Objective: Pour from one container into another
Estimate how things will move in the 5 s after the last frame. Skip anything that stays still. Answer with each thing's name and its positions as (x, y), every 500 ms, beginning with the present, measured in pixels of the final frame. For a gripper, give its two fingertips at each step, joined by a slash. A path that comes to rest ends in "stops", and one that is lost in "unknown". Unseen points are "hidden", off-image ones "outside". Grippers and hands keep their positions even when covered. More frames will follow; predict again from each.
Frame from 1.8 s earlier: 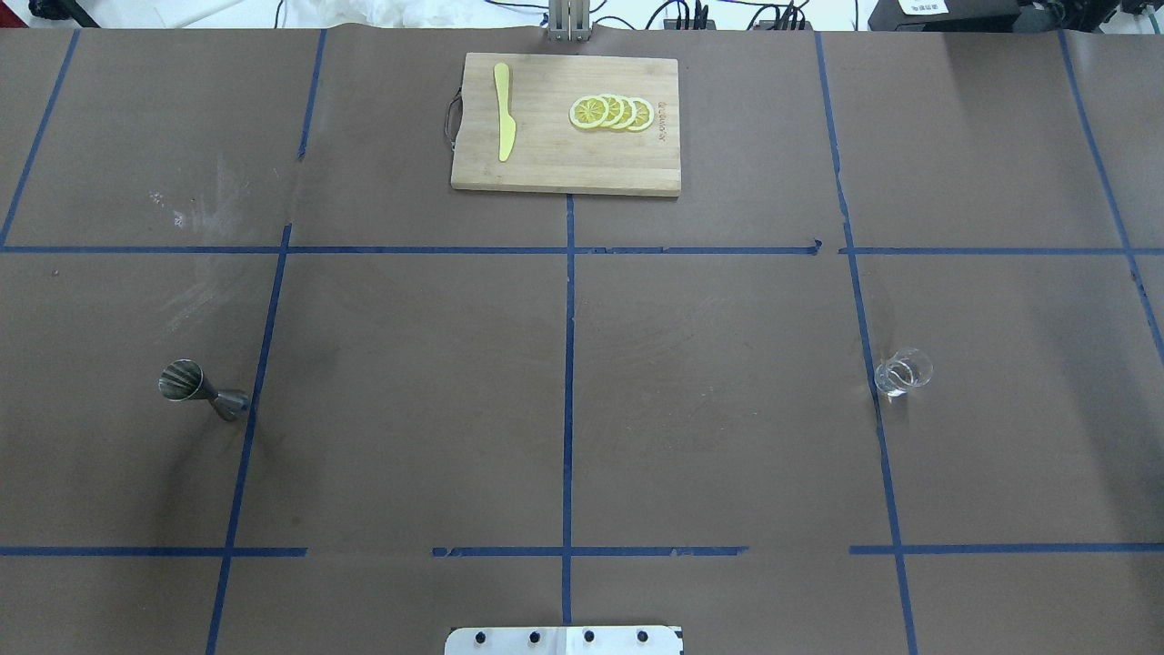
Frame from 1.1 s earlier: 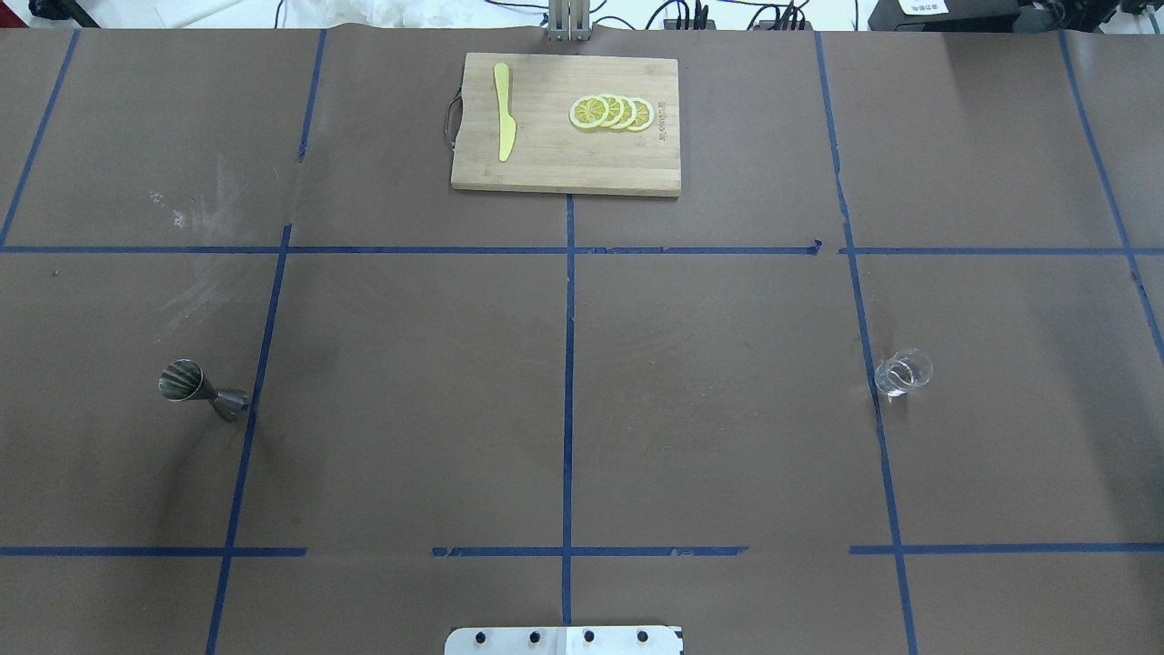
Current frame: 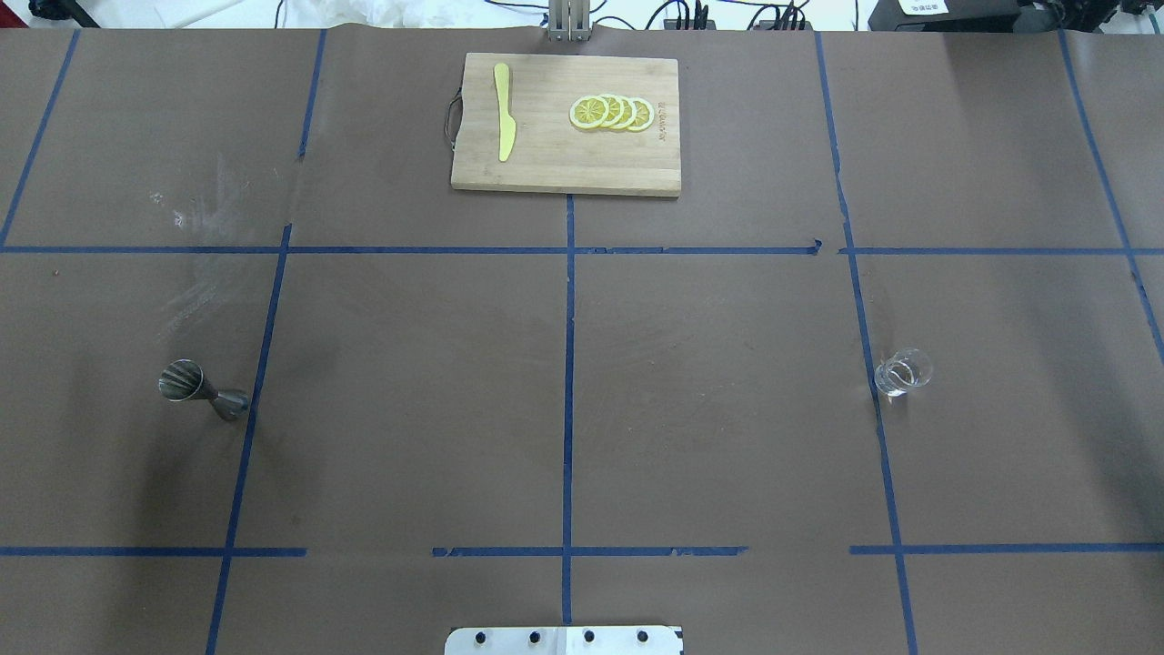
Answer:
robot's left gripper: outside outside outside outside outside outside outside/(79, 284) (61, 317)/(138, 323) (94, 352)/(169, 362) (145, 374)/(218, 387) (155, 383)/(225, 396)

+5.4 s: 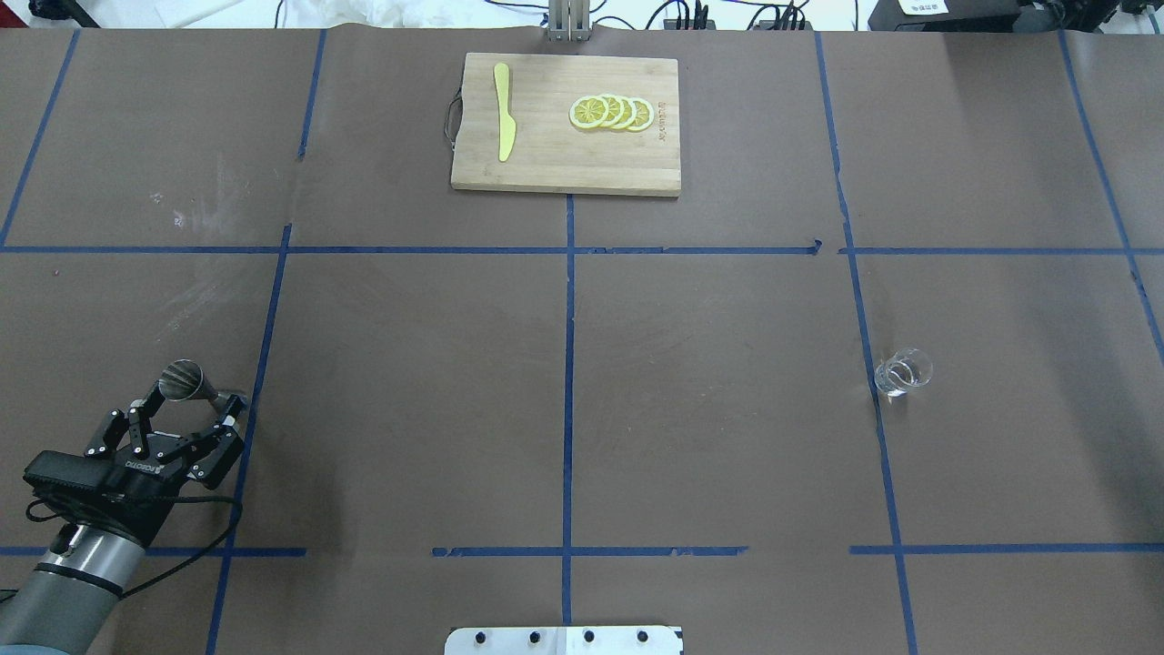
robot's left gripper: (172, 389)/(241, 401) (177, 392)/(245, 405) (184, 398)/(251, 413) (186, 393)/(252, 408) (169, 371)/(236, 383) (180, 370)/(237, 380) (190, 372)/(247, 382) (198, 370)/(243, 378) (215, 370)/(230, 372) (223, 366)/(238, 369) (235, 363)/(248, 369)

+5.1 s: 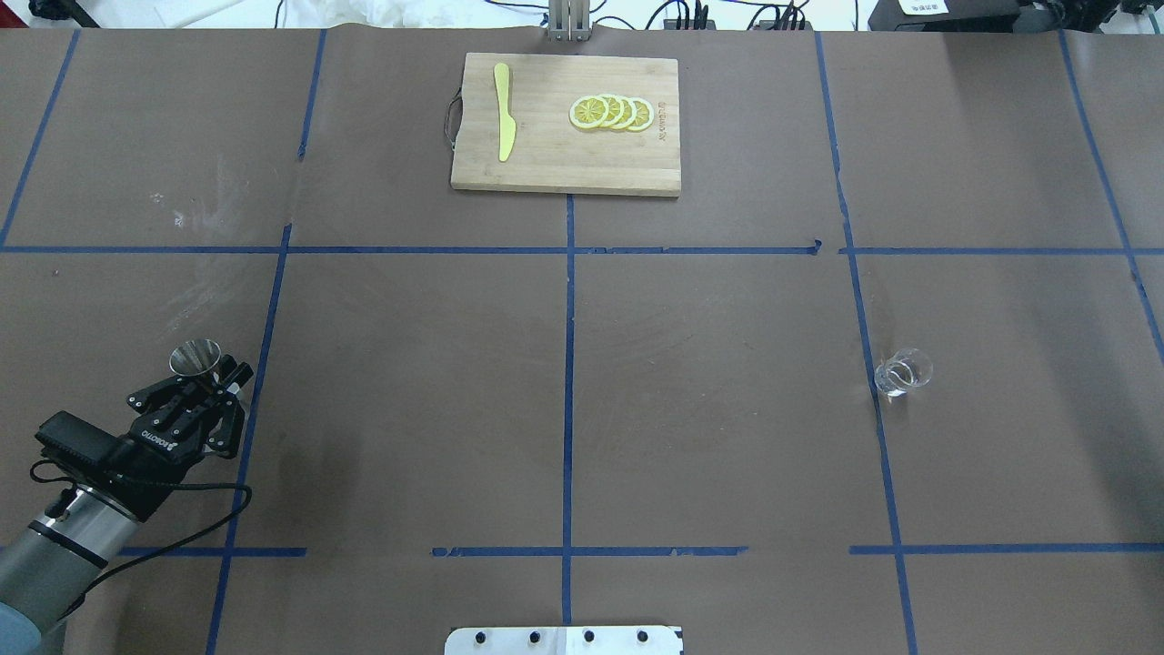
steel jigger: (213, 371) (258, 366) (323, 354) (431, 327) (521, 301) (574, 276) (608, 265) (603, 273) (597, 276) stops
robot's left gripper: (239, 363)/(252, 369) (292, 357)/(302, 369) (373, 351)/(378, 366) (488, 316)/(491, 332) (568, 300)/(571, 315) (610, 279)/(614, 294) (625, 275)/(629, 290) (618, 277)/(621, 293) (609, 280)/(611, 296) stops
robot's right gripper: outside outside outside outside outside outside outside outside outside (1032, 271)/(1112, 283) (929, 328)/(1009, 340)

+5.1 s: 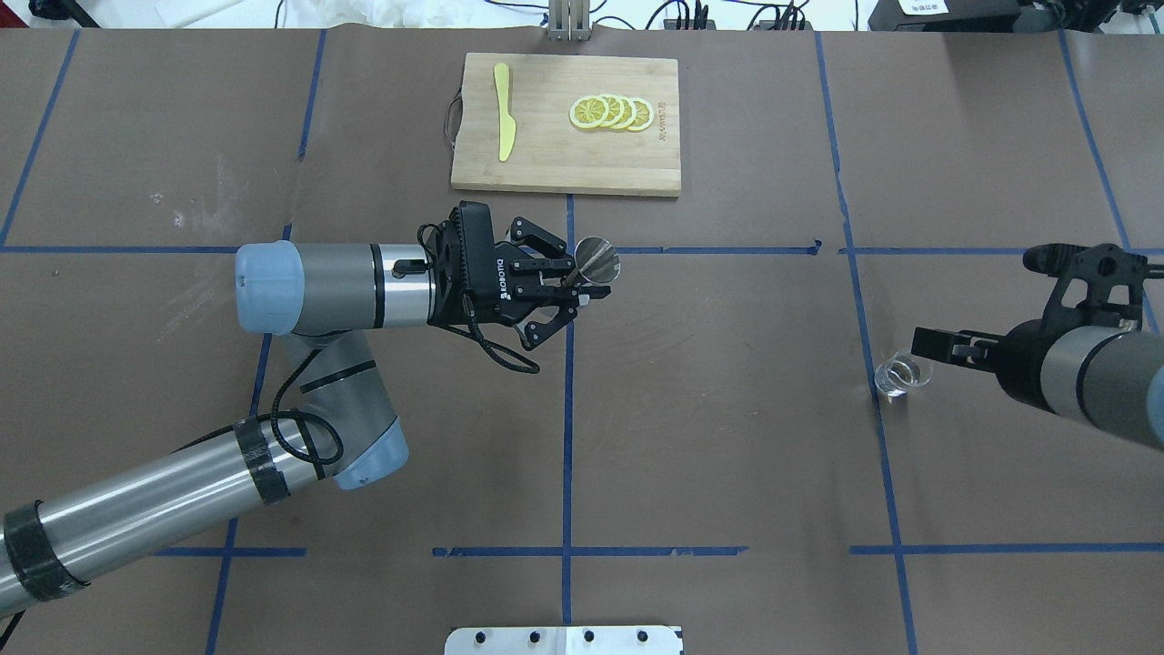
small clear glass cup: (904, 375) (904, 375) (904, 375) (904, 375) (904, 375) (904, 375) (904, 375) (905, 374) (898, 364) (896, 349) (903, 311)
robot's right gripper: (920, 336)/(1000, 347) (882, 360)/(958, 369) (873, 367)/(945, 372) (873, 371)/(943, 376) (855, 372)/(924, 376) (861, 368)/(929, 373) (871, 362)/(921, 365) (878, 358)/(917, 361) (878, 352)/(915, 354) (873, 331)/(911, 333) (884, 291)/(926, 288)

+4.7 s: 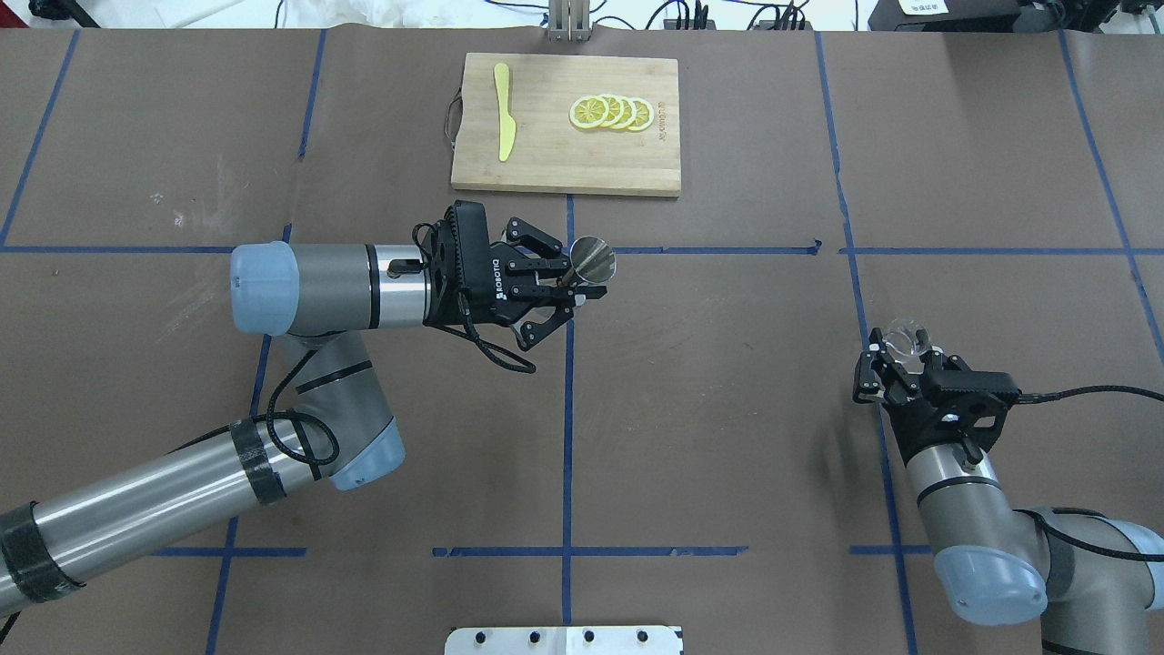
small clear glass cup: (898, 344) (905, 296) (859, 272) (803, 230) (746, 187) (734, 174) (718, 182) (691, 197) (676, 206) (656, 210) (634, 207)
robot's right gripper: (879, 320)/(918, 321) (881, 283)/(924, 278) (833, 265)/(873, 258) (775, 225)/(816, 214) (714, 185)/(759, 169) (710, 173)/(756, 157) (702, 175)/(749, 156) (676, 187)/(722, 165) (650, 212)/(694, 189) (635, 214)/(678, 189) (620, 211)/(662, 184)

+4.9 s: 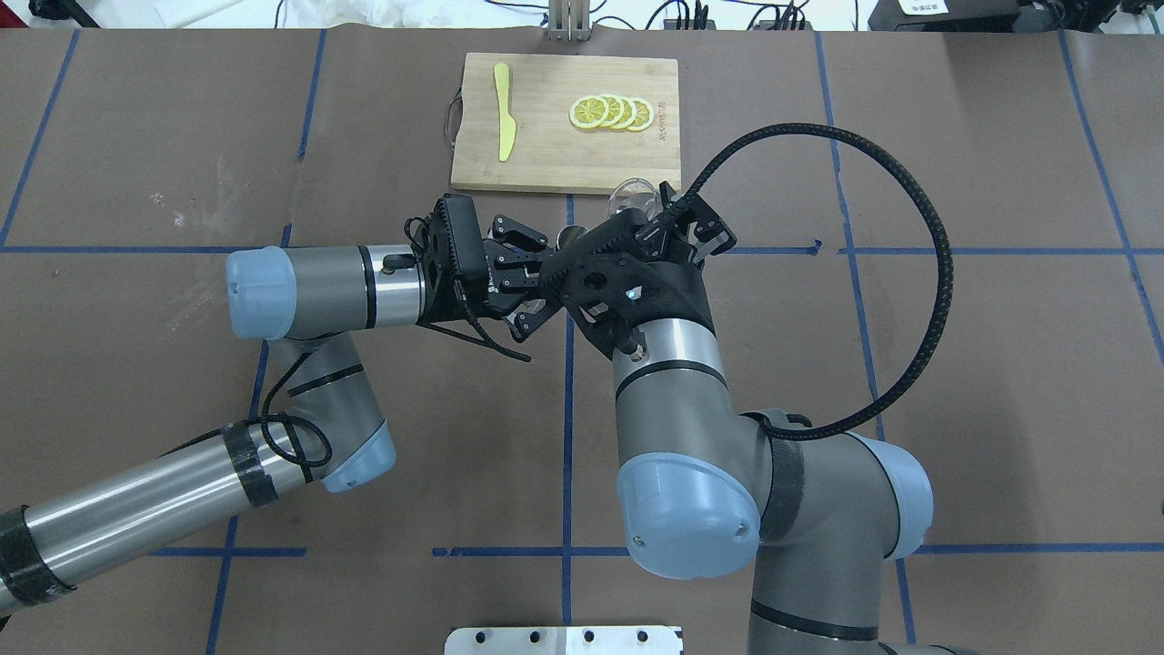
small clear glass cup: (635, 207) (630, 208) (626, 209) (622, 214) (619, 219) (615, 221) (611, 222) (609, 222) (606, 224) (600, 224) (595, 222)
robot's right gripper: (622, 211)/(663, 185) (618, 214)/(658, 188) (613, 214)/(652, 188) (609, 220)/(648, 193) (607, 224)/(645, 196) (599, 227)/(636, 199) (599, 225)/(633, 195) (607, 224)/(637, 192) (605, 224)/(633, 192) (602, 224)/(629, 192) (598, 222)/(623, 190)

